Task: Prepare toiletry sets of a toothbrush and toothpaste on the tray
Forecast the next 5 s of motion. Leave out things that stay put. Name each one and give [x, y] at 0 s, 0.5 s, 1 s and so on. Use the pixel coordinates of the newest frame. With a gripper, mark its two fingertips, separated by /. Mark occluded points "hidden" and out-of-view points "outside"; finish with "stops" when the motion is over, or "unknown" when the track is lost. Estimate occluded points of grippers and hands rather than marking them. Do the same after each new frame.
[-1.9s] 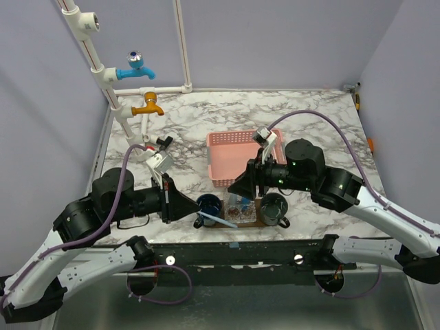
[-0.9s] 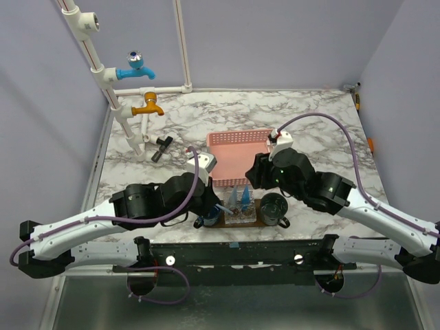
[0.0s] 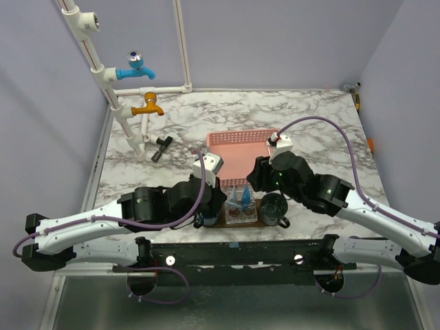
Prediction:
robot's left gripper: [223, 195]/[225, 196] [217, 195]/[219, 195] [221, 196]/[222, 197] [221, 197]/[223, 197] [221, 198]/[222, 198] [223, 200]/[225, 201] [226, 201]/[228, 202] [229, 200]/[230, 200] [232, 200]/[233, 201] [233, 203]/[235, 204] [231, 204]/[233, 205]

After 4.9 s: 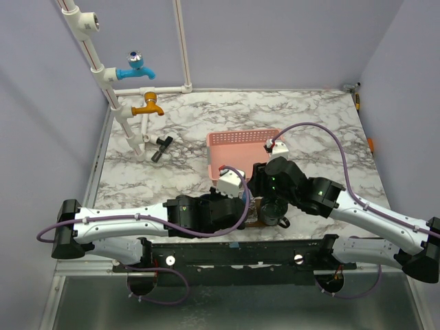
robot's left gripper: [232, 204]/[233, 205] [230, 205]/[233, 207] [228, 208]/[232, 210] [224, 209]/[230, 211] [222, 204]/[228, 207] [210, 189]/[219, 193] [184, 171]/[203, 176] [171, 169]/[192, 174] stops
robot's right gripper: [248, 183]/[260, 181] [248, 183]/[260, 181] [248, 184]/[259, 181] [247, 181]/[259, 179] [246, 166]/[259, 164] [255, 154]/[268, 154] [261, 159]/[273, 158] [255, 158]/[269, 157] [256, 159]/[275, 158] [254, 161]/[272, 161] [255, 161]/[264, 161]

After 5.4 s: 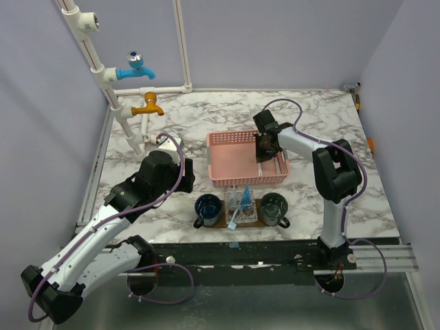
white toothbrush: [259, 159] [258, 156] [252, 143] [245, 129] [228, 138] [218, 143] [221, 143] [222, 143] [221, 150] [218, 166] [214, 186]
robot's left gripper: [173, 172]/[194, 177] [173, 172]/[194, 176] [179, 171]/[198, 176] [199, 167]/[216, 175] [218, 170]/[228, 180] [226, 176]/[229, 183] [225, 180]/[226, 185] [226, 182]/[226, 183] [223, 186]/[223, 186] [215, 207]/[215, 208] [207, 222]/[207, 224]
robot's right gripper: [259, 162]/[259, 162] [258, 159]/[258, 159] [255, 140]/[255, 140] [243, 131]/[243, 131] [224, 142]/[224, 142] [214, 150]/[214, 150] [217, 147]/[217, 147] [220, 147]/[220, 147] [222, 154]/[222, 151] [225, 165]/[227, 156] [228, 180]/[230, 169]

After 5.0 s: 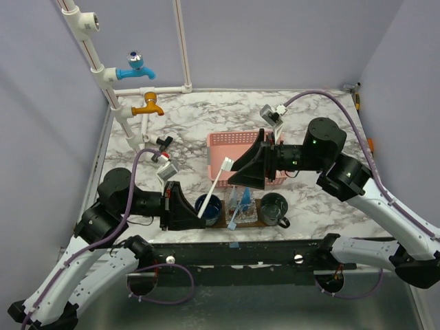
white toothbrush: [214, 186] [214, 200] [213, 204] [216, 200] [219, 195] [228, 182] [237, 184] hidden hidden hidden [257, 204]
robot's left gripper: [206, 222]/[206, 224] [202, 233]/[202, 235] [201, 236]/[200, 238] [202, 233]/[201, 239] [205, 214]/[208, 231] [197, 187]/[212, 198] [187, 180]/[206, 187] stops
robot's right gripper: [229, 180]/[230, 169] [229, 191]/[226, 180] [224, 189]/[223, 184] [224, 188]/[223, 188] [230, 179]/[230, 178] [241, 165]/[242, 164] [237, 175]/[238, 174] [247, 188]/[249, 187] [255, 194]/[257, 193] [254, 198]/[255, 197] [257, 199]/[259, 198]

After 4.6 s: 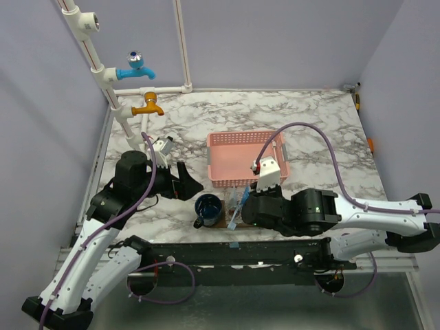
white toothbrush: hidden [257, 204] [257, 204] [257, 204] [257, 205] [257, 207] [254, 214] [247, 214] stops
robot's left gripper: [184, 181]/[203, 186] [184, 182]/[203, 186] [186, 181]/[204, 185] [186, 181]/[205, 186] [187, 182]/[205, 186] [187, 183]/[205, 187] [188, 182]/[206, 187] [188, 183]/[206, 187] [187, 182]/[205, 186] [179, 174]/[199, 179] [168, 167]/[191, 170]
robot's right gripper: [254, 199]/[256, 198] [259, 198]/[260, 198] [258, 199]/[260, 199] [257, 199]/[259, 198] [256, 198]/[259, 198] [256, 198]/[262, 198] [256, 198]/[263, 197] [258, 197]/[265, 197] [256, 188]/[269, 187] [269, 157]/[282, 156] [293, 133]/[306, 136]

